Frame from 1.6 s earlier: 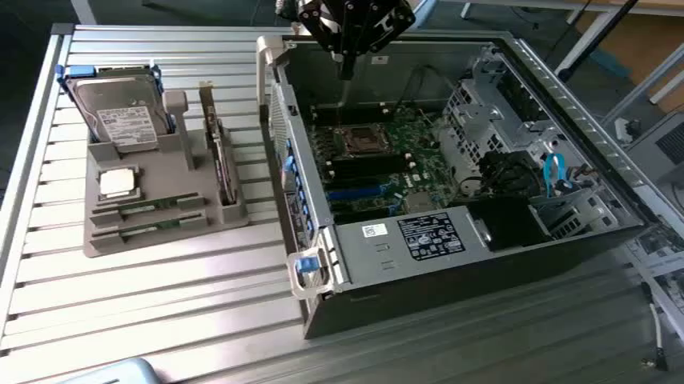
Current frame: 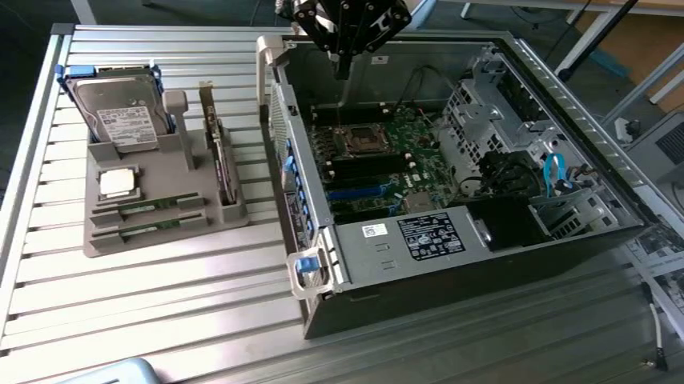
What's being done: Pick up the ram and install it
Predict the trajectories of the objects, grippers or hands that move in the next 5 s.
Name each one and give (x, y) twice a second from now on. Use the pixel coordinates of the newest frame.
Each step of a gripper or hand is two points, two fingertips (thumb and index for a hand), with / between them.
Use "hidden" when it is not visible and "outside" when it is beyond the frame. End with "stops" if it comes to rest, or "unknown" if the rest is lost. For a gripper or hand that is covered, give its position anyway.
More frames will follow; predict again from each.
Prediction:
black robot gripper: (339, 79)/(345, 79) (334, 79)/(340, 79) (329, 79)/(335, 79) (323, 79)/(329, 79) (316, 80)/(323, 80) (310, 80)/(317, 80) (304, 80)/(310, 80) (298, 80)/(304, 80) (291, 80)/(297, 80) (281, 81)/(288, 81) (272, 81)/(278, 81)

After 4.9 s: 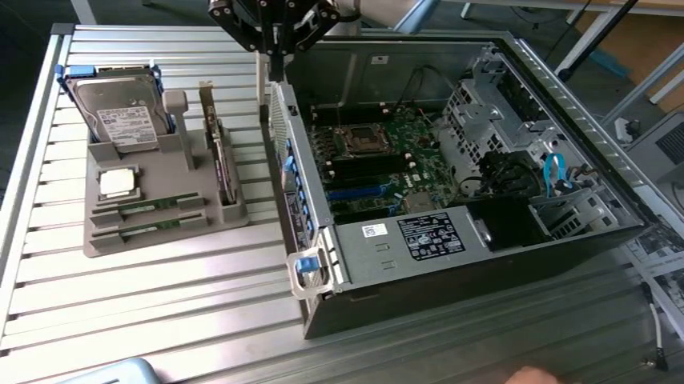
black robot gripper: (274, 81)/(280, 81) (263, 81)/(270, 81) (253, 81)/(260, 81) (244, 81)/(251, 81) (236, 81)/(243, 81) (228, 82)/(235, 82) (219, 82)/(227, 82) (211, 82)/(218, 82) (201, 83)/(208, 83) (186, 83)/(194, 83) (176, 84)/(184, 84)

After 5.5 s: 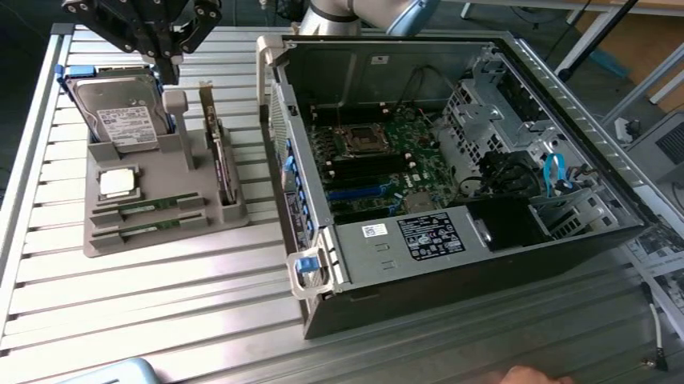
black robot gripper: (166, 84)/(174, 84) (156, 85)/(165, 85) (146, 85)/(155, 85) (136, 85)/(145, 85) (126, 85)/(135, 85) (118, 86)/(128, 85) (111, 86)/(121, 86) stops

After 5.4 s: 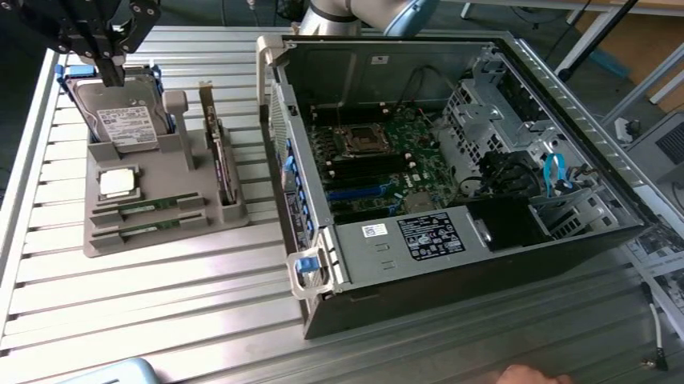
black robot gripper: (110, 86)/(120, 86) (110, 88)/(119, 88) (109, 89)/(119, 89) (109, 91)/(119, 91) (108, 94)/(118, 92) (108, 96)/(117, 95) (107, 99)/(117, 98) stops

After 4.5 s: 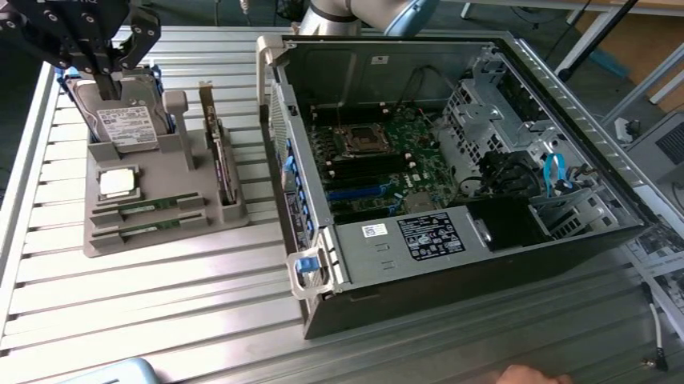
human hand: (497, 382)/(514, 368) (497, 382)/(514, 368) (497, 382)/(514, 368) (497, 382)/(514, 368) (496, 382)/(513, 366) (493, 382)/(512, 363) (499, 382)/(521, 351) (502, 382)/(527, 345) stops

